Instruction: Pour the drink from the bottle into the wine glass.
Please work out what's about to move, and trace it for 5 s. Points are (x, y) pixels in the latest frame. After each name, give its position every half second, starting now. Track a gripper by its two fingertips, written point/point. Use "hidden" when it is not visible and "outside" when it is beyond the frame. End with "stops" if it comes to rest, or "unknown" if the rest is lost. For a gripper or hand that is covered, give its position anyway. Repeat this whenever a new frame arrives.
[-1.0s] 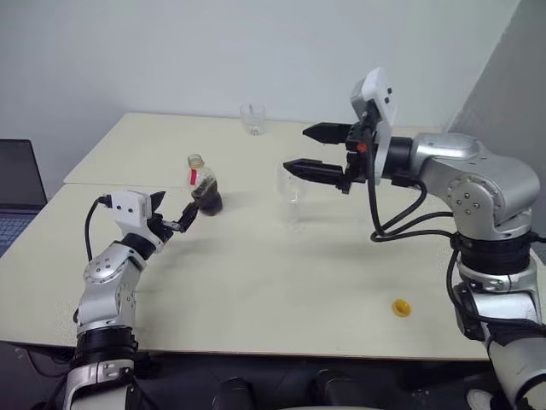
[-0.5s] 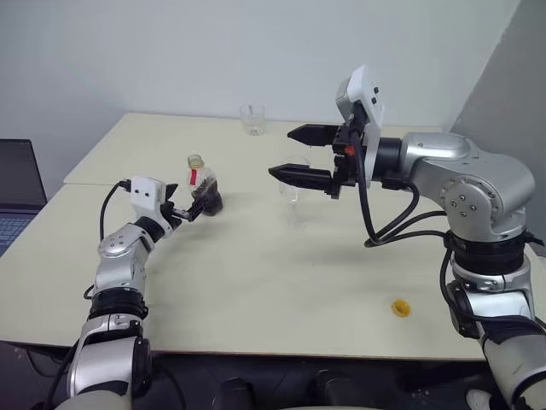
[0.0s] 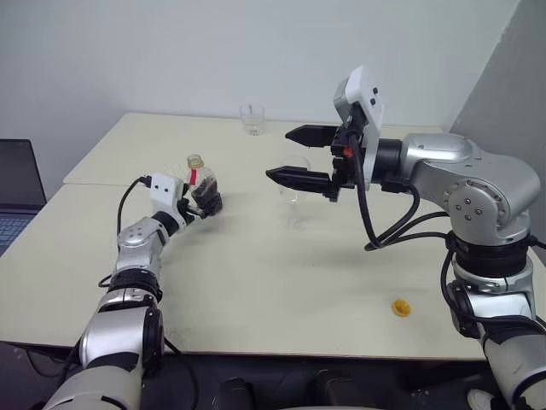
plastic drink bottle with red label: (204, 185) (207, 181) (211, 169) (219, 144) (241, 120) (256, 124) (263, 124) (267, 120) (270, 115) stops
left gripper: (191, 179)/(217, 181) (195, 173)/(219, 175) (202, 161)/(223, 165) (209, 138)/(231, 145) (228, 116)/(247, 129) (245, 115)/(257, 133) (255, 110)/(260, 132) (258, 106)/(260, 128) (262, 102)/(260, 125) stops
right gripper: (285, 136)/(265, 173) (289, 138)/(269, 175) (316, 149)/(295, 182) (353, 168)/(328, 195) (359, 182)/(331, 207) (355, 178)/(324, 203) (352, 181)/(321, 206) (356, 177)/(324, 203) (359, 174)/(328, 201) stops

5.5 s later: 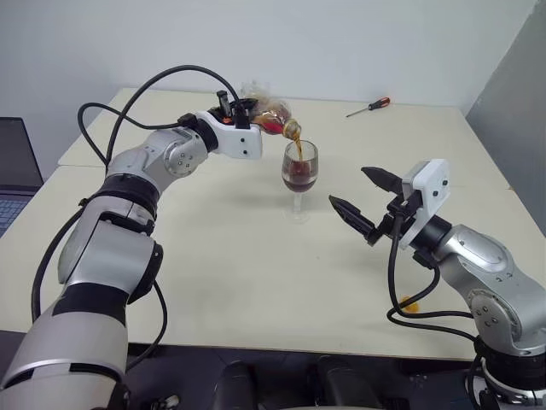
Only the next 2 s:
plastic drink bottle with red label: (268, 114) (216, 104) (199, 156) (201, 167) (203, 167)
left gripper: (258, 100)/(258, 122) (204, 105)/(224, 113) (187, 162)/(211, 165) (183, 180)/(215, 183) (171, 184)/(201, 199)
right gripper: (361, 169)/(328, 196) (353, 151)/(320, 181) (334, 152)/(304, 189) (322, 155)/(294, 194) (334, 160)/(311, 196)

